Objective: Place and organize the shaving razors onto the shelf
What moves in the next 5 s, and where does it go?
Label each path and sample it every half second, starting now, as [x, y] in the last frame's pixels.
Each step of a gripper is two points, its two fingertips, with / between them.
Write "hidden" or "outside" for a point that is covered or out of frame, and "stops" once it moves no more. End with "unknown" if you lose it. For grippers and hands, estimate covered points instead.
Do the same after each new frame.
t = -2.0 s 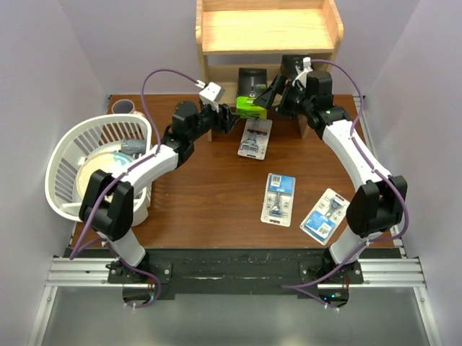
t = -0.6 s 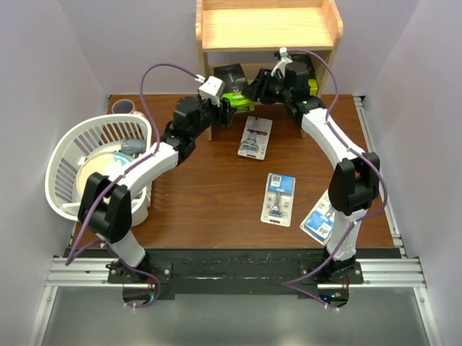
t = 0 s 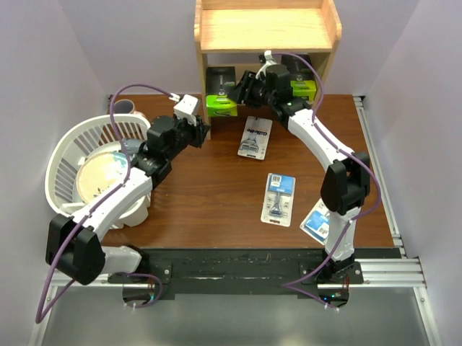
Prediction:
black and green razor box: [222, 92] [222, 92] [222, 87] [222, 83] [222, 79] stops
blue and white razor blister pack: [278, 200] [278, 200] [278, 200] [278, 200] [278, 200] [278, 200] [278, 200] [278, 200] [278, 200] [278, 200] [277, 174]
robot's left gripper: [205, 123]/[209, 125] [221, 123]/[221, 123] [225, 109]/[225, 109] [224, 102]/[224, 102] [222, 99]/[222, 99] [222, 102]/[225, 103] [212, 127]/[222, 135] [206, 160]/[215, 165] [185, 161]/[195, 163] [178, 161]/[188, 162] [180, 160]/[190, 161]
robot's right gripper: [228, 96]/[237, 98] [227, 95]/[238, 98] [226, 95]/[239, 98] [225, 94]/[239, 98] [225, 94]/[239, 97] [228, 96]/[246, 99] [269, 125]/[291, 126] [277, 177]/[294, 177] [269, 193]/[281, 191] [272, 196]/[282, 195] [279, 184]/[281, 184]

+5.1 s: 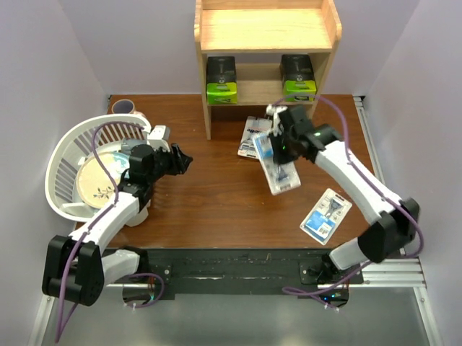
blue and white razor blister pack: [276, 164] [294, 46] [309, 28] [305, 28] [307, 27] stops
robot's left gripper: [181, 157]/[191, 158] [185, 144]/[195, 146] [185, 144]/[195, 146] [185, 145]/[195, 148] [185, 145]/[195, 148] [185, 143]/[195, 146] [187, 149]/[196, 151] stops
robot's right gripper: [276, 161]/[278, 160] [295, 44]/[297, 44] [311, 24]/[313, 24] [305, 19]/[311, 19] [312, 5]/[321, 6] [330, 18]/[353, 18] [305, 114]/[320, 111] [306, 40]/[308, 39] [306, 30]/[315, 29] [299, 30]/[316, 29] [303, 29]/[319, 29]

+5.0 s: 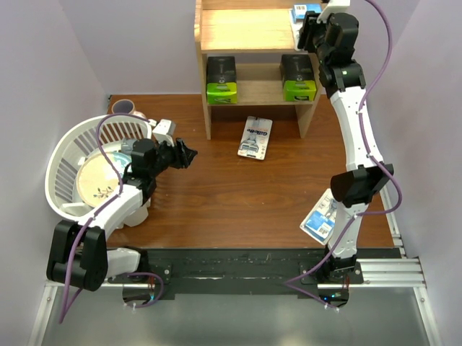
blue and white razor blister pack: [326, 216] [326, 216] [326, 216] [326, 216] [326, 216] [326, 216] [326, 216] [326, 216] [317, 205] [267, 118] [268, 35]
robot's left gripper: [186, 149]/[196, 151] [187, 149]/[196, 152] [187, 149]/[196, 151] [186, 148]/[196, 150] [186, 154]/[195, 156] [184, 156]/[194, 159] [183, 156]/[193, 159] [179, 155]/[189, 158] [179, 155]/[189, 157] [180, 155]/[190, 157] [181, 149]/[190, 151]
robot's right gripper: [303, 29]/[319, 29] [303, 26]/[319, 25] [320, 10]/[342, 10] [317, 97]/[339, 92] [321, 182]/[337, 182] [331, 203]/[335, 188] [334, 212]/[327, 198] [332, 216]/[325, 204] [325, 213]/[323, 209] [273, 138]/[274, 134] [261, 39]/[264, 38]

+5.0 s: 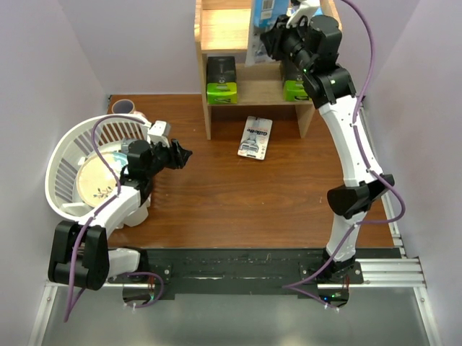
robot's right gripper: [263, 35]/[267, 34] [263, 26]/[267, 26] [266, 24]/[270, 25] [264, 24]/[268, 24] [257, 21]/[267, 21] [255, 22]/[277, 20] [253, 36]/[275, 34] [258, 33]/[276, 32] [259, 32]/[277, 33] stops

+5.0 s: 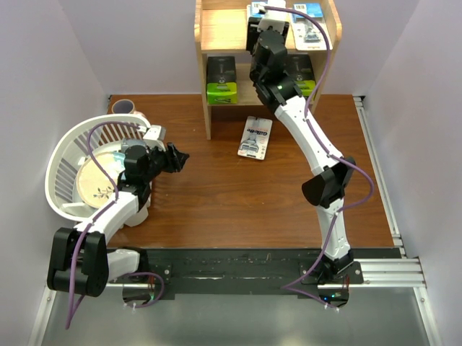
Gillette razor blister pack: [255, 138] [255, 138] [255, 138] [255, 138] [255, 138] [255, 138] [255, 138] [256, 136] [262, 136] [258, 143] [246, 184]
robot's left gripper: [178, 153]/[187, 154] [177, 152]/[187, 154] [175, 150]/[185, 152] [175, 153]/[185, 155] [171, 154]/[181, 156] [168, 155]/[178, 156] [169, 156]/[178, 157] [169, 154]/[178, 156] stops
robot's right gripper: [258, 29]/[275, 31] [259, 24]/[278, 27] [268, 13]/[293, 16] [265, 136]/[285, 123] [249, 163]/[261, 146] [241, 155]/[252, 137] [246, 159]/[251, 139] [243, 154]/[246, 141] [248, 145]/[249, 145] [237, 145]/[237, 144] [241, 173]/[241, 172]

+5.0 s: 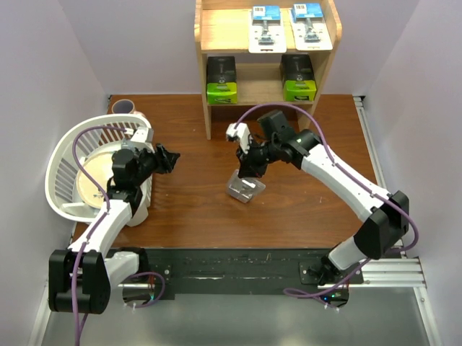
Gillette razor blister pack: [246, 185] [253, 176] [259, 180] [258, 187] [257, 186] [251, 176] [251, 178] [246, 164] [235, 118] [229, 37] [219, 32]
robot's right gripper: [240, 174]/[240, 174] [255, 172]/[262, 167] [274, 180]/[283, 167] [268, 181]/[271, 165] [260, 189]/[259, 178] [250, 175]/[252, 172] [248, 184]/[257, 178] [253, 181]/[255, 179] [238, 120]/[241, 117] [225, 44]/[229, 43] [220, 34]/[224, 34]

